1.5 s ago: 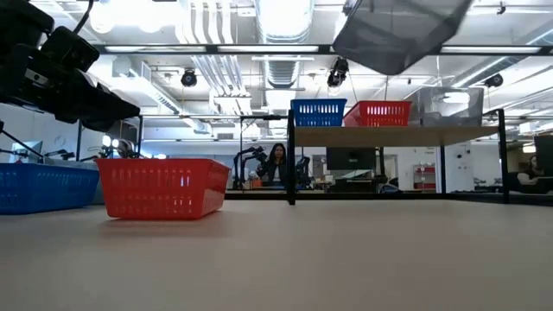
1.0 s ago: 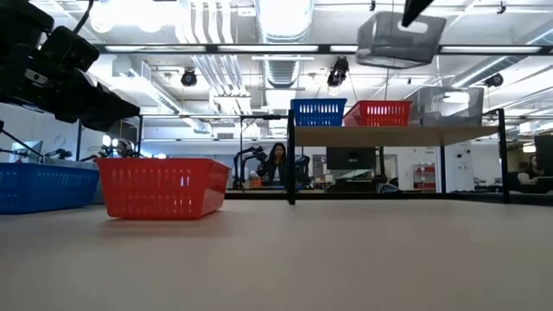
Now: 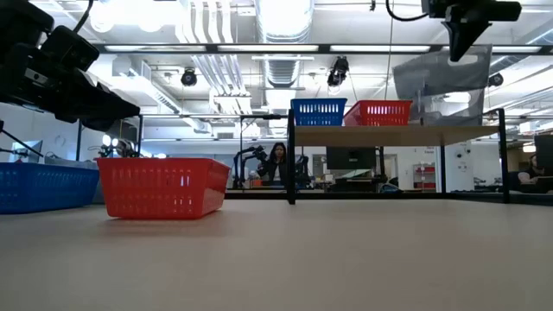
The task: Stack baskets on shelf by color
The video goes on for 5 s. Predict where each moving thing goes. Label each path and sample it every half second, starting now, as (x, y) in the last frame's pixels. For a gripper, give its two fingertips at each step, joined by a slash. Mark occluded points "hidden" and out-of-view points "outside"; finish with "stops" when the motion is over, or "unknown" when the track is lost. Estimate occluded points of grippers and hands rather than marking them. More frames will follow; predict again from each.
translucent grey bin: (442, 80) (442, 86) (442, 91) (442, 96) stops
red slotted basket: (162, 187) (162, 187) (162, 187) (162, 187) (162, 187) (165, 186) (168, 184) (172, 182) (306, 179) (419, 174) (434, 186)
right gripper: (455, 62)/(453, 59) (456, 63)/(452, 60) (457, 64)/(451, 61) (448, 64)/(444, 60) (380, 59)/(409, 64) (301, 93)/(342, 99) (238, 154)/(264, 151) (176, 215)/(187, 204) (330, 196)/(331, 187) (450, 179)/(445, 172) (442, 148)/(436, 142)

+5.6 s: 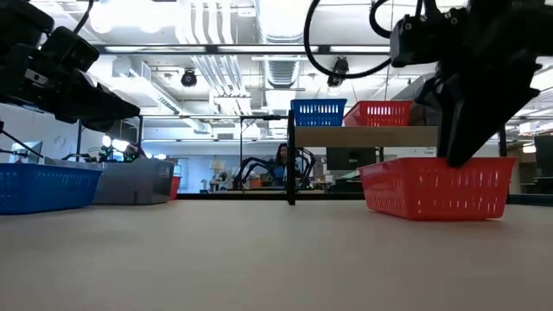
red slotted basket: (437, 188) (436, 188) (440, 167) (372, 35) (376, 74) (377, 82) (378, 90) (379, 96) (379, 98) stops
right gripper: (455, 168)/(442, 162) (454, 170)/(444, 164) (451, 143)/(446, 138) (385, 16)/(385, 12) (378, 61)/(378, 57) (379, 70)/(379, 66) (381, 79)/(380, 76) (382, 87)/(381, 83) stops

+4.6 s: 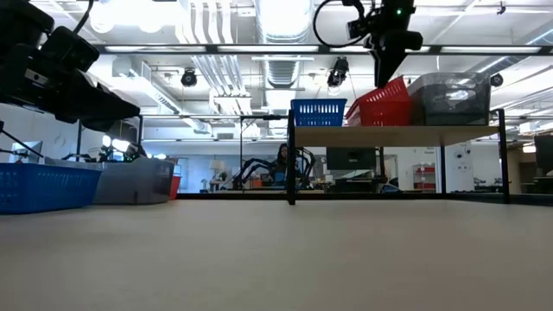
left gripper: (140, 111)/(138, 109) (140, 111)/(138, 109) (140, 111)/(138, 109) (140, 111)/(138, 109) (140, 111)/(138, 109) (140, 111)/(138, 109) (140, 111)/(138, 109) (137, 105)/(134, 103) (120, 74)/(115, 76) (172, 66)/(141, 75) (59, 120)/(58, 111)
right gripper: (380, 89)/(378, 86) (379, 89)/(378, 86) (374, 78)/(375, 75) (378, 82)/(378, 78) (386, 85)/(384, 82) (348, 87)/(361, 85) (296, 83)/(339, 90) (298, 142)/(306, 142) (340, 155)/(346, 155) (350, 170)/(356, 169) (352, 176)/(357, 176)

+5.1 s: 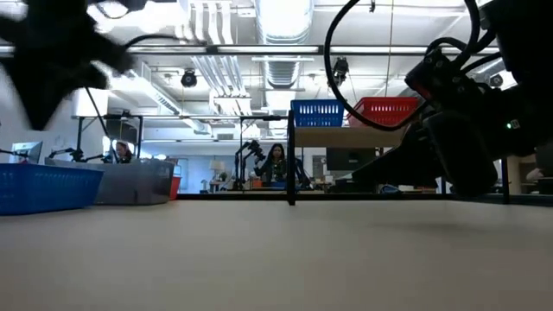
blue slotted basket: (45, 187) (47, 188) (49, 178) (115, 133) (265, 62) (308, 78) (312, 84) (315, 87) (318, 96) stops
left gripper: (38, 129)/(43, 117) (2, 170)/(3, 165) (2, 160)/(6, 156) (87, 113)/(90, 110) (274, 48)/(270, 45) (318, 74)/(314, 70) (323, 81)/(320, 77) (325, 81)/(322, 77) (324, 83)/(320, 80) (325, 79)/(321, 76) (321, 80)/(317, 77)
right gripper: (352, 177)/(357, 176) (352, 180)/(358, 179) (378, 175)/(382, 174) (402, 185)/(407, 183) (405, 210)/(410, 208) (384, 206)/(388, 204) stops

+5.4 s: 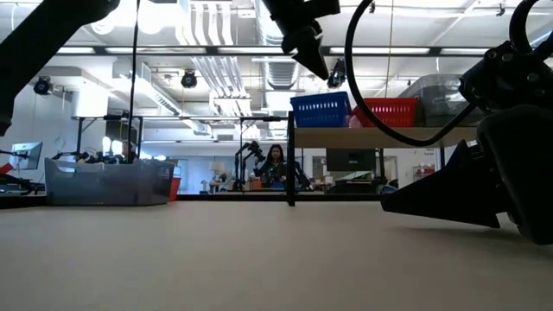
left gripper: (327, 79)/(318, 74) (310, 101)/(314, 95) (321, 101)/(321, 97) (329, 98)/(326, 94) (331, 96)/(328, 92) (323, 95)/(320, 92) (322, 92)/(319, 91) (326, 92)/(322, 91) (329, 93)/(326, 91) (332, 93)/(329, 91) (277, 87)/(274, 84)
right gripper: (380, 205)/(385, 203) (380, 205)/(385, 203) (380, 205)/(385, 203) (380, 205)/(385, 203) (380, 206)/(385, 204) (381, 207)/(385, 205) (381, 207)/(385, 206) (381, 207)/(386, 206) (382, 207)/(386, 206) (382, 207)/(386, 206) (377, 215)/(381, 213)

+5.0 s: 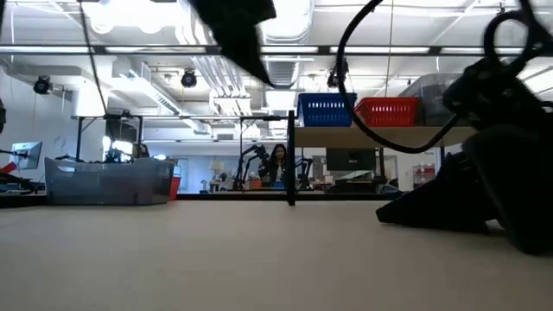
translucent grey bin: (110, 182) (111, 181) (111, 181) (111, 181) (115, 180) (122, 179) (129, 178) (140, 178) (233, 169) (380, 154) (469, 165)
left gripper: (273, 86)/(270, 84) (162, 118)/(159, 116) (127, 147)/(128, 145) (118, 176)/(121, 174) (125, 161)/(140, 152) (138, 119)/(175, 101) (152, 76)/(210, 50) (82, 143)/(121, 132) (177, 153)/(198, 147) (382, 127)/(386, 120) (476, 80)/(389, 91)
right gripper: (377, 216)/(381, 213) (342, 203)/(347, 201) (381, 182)/(385, 181) (394, 173)/(399, 171) (416, 155)/(421, 153) (450, 128)/(455, 126) (484, 100)/(489, 98) (458, 95)/(463, 93) (474, 71)/(479, 69) (517, 33)/(522, 30) outside

